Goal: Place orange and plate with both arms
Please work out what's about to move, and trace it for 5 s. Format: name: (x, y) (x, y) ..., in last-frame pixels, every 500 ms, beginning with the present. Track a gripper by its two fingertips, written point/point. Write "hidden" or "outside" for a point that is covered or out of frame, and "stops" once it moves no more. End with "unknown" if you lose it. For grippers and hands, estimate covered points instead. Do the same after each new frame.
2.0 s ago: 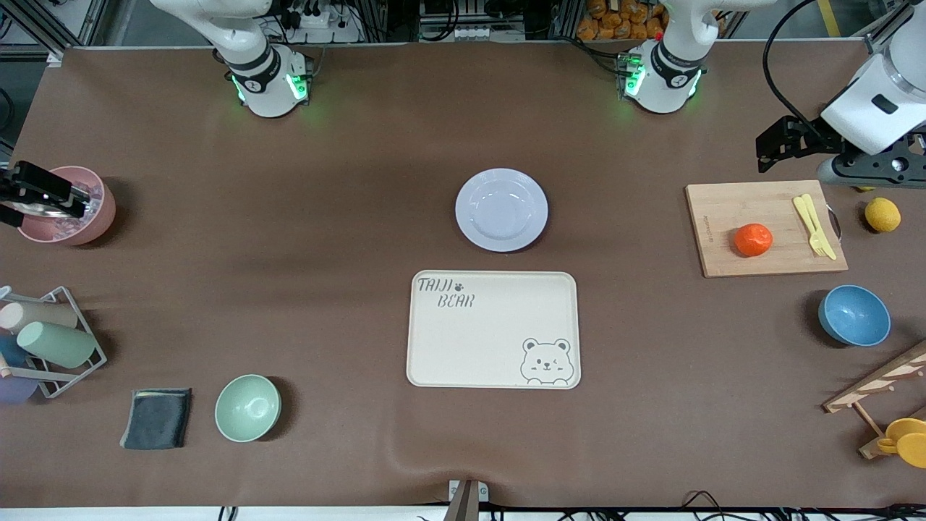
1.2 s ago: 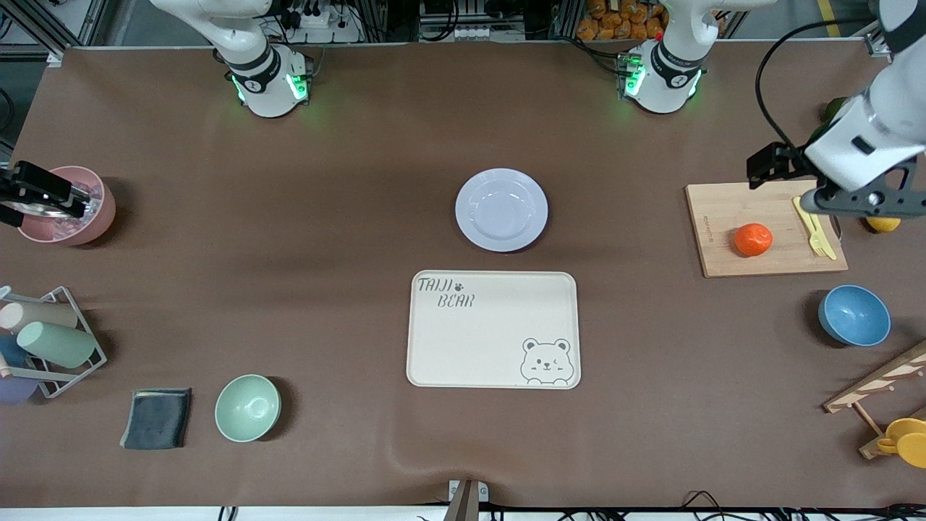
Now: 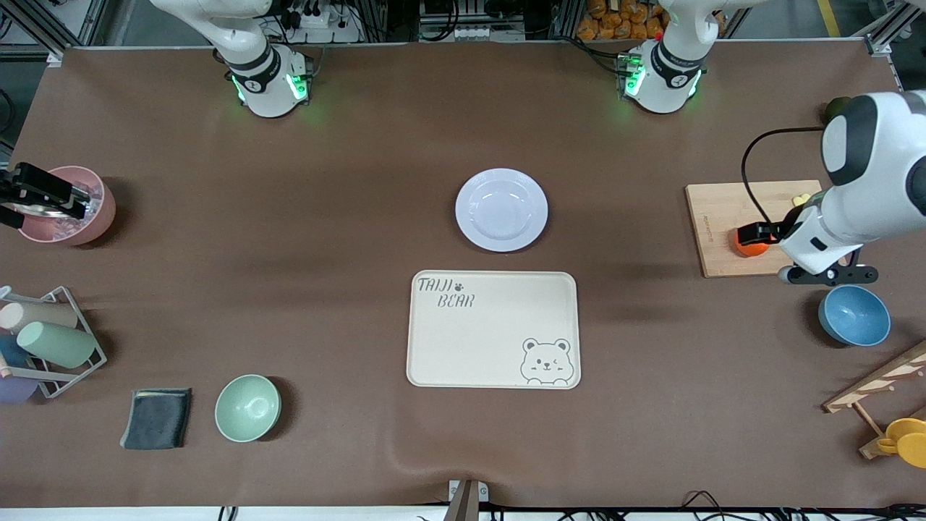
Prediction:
robot's left gripper: (745, 241)/(794, 240) (744, 248)/(788, 247) (732, 244)/(774, 244) (732, 242)/(774, 244) (735, 241)/(776, 243) (741, 240)/(773, 240) (740, 247)/(774, 249) (689, 250)/(724, 251) (620, 235)/(654, 234) (555, 228)/(588, 226) (498, 217)/(529, 214)
robot's right gripper: (24, 222)/(81, 213) (26, 224)/(83, 215) (28, 225)/(84, 216) (34, 228)/(90, 219) (43, 232)/(98, 223) (51, 225)/(103, 215) (75, 228)/(126, 215) (89, 234)/(138, 221) (92, 230)/(140, 217) (121, 239)/(168, 225) (180, 245)/(218, 233)

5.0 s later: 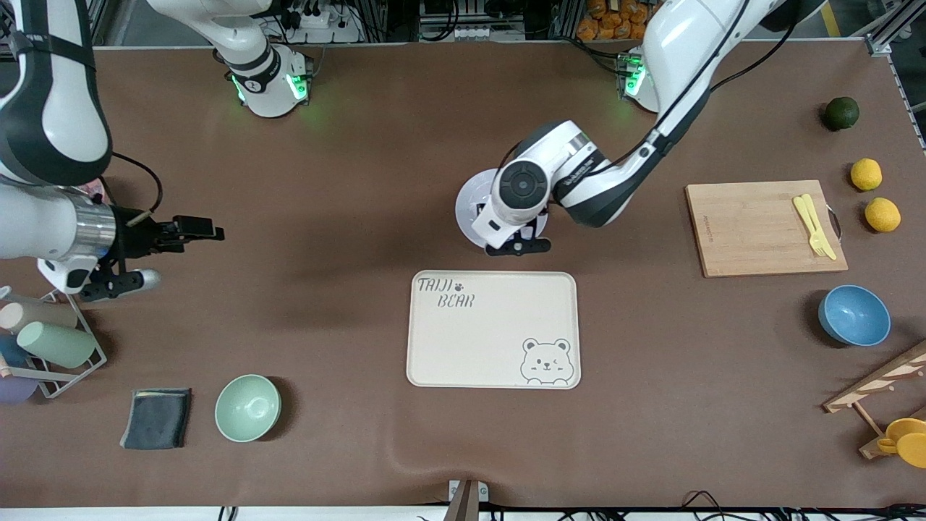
orange fruit: hidden hidden hidden (495, 207) (495, 207) (495, 207) (495, 207) (495, 207) (510, 210) (524, 212) (533, 223)
robot's left gripper: (495, 216)/(525, 213) (483, 207)/(512, 204) (480, 208)/(515, 204) (488, 246)/(528, 238) (577, 288)/(621, 273) (636, 284)/(685, 274) (664, 279)/(715, 272) (695, 259)/(749, 257) (726, 229)/(784, 232) (745, 197)/(806, 201) (770, 178)/(832, 180)
robot's right gripper: (184, 246)/(221, 235) (228, 249)/(262, 239) (271, 247)/(300, 240) (317, 245)/(342, 242) (378, 236)/(400, 237) (418, 234)/(434, 230) (438, 225)/(451, 221) (450, 219)/(460, 216) (461, 213)/(468, 210) (471, 208)/(472, 208) (481, 207)/(481, 206)

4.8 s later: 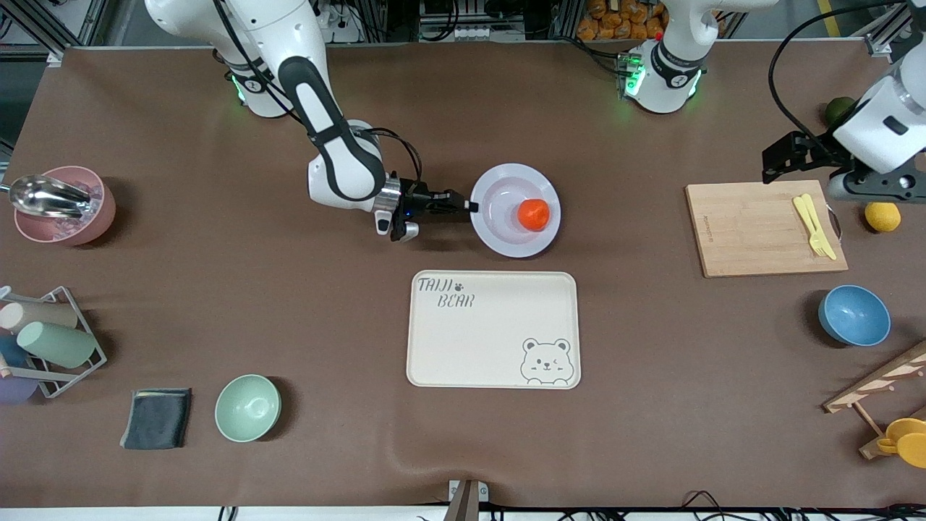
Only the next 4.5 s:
orange fruit: (534, 214) (531, 241) (525, 289) (518, 337) (512, 340) (507, 343) stops
white round plate: (515, 210) (515, 232) (509, 282) (503, 331) (498, 334) stops
robot's right gripper: (478, 207)/(478, 206) (474, 227)/(475, 227) (474, 282)/(475, 282) (462, 320)/(462, 320) (455, 322)/(458, 322) (444, 315)/(457, 317) (418, 315)/(437, 322) (337, 322)/(361, 327) (241, 332)/(274, 328) (159, 320)/(195, 309)

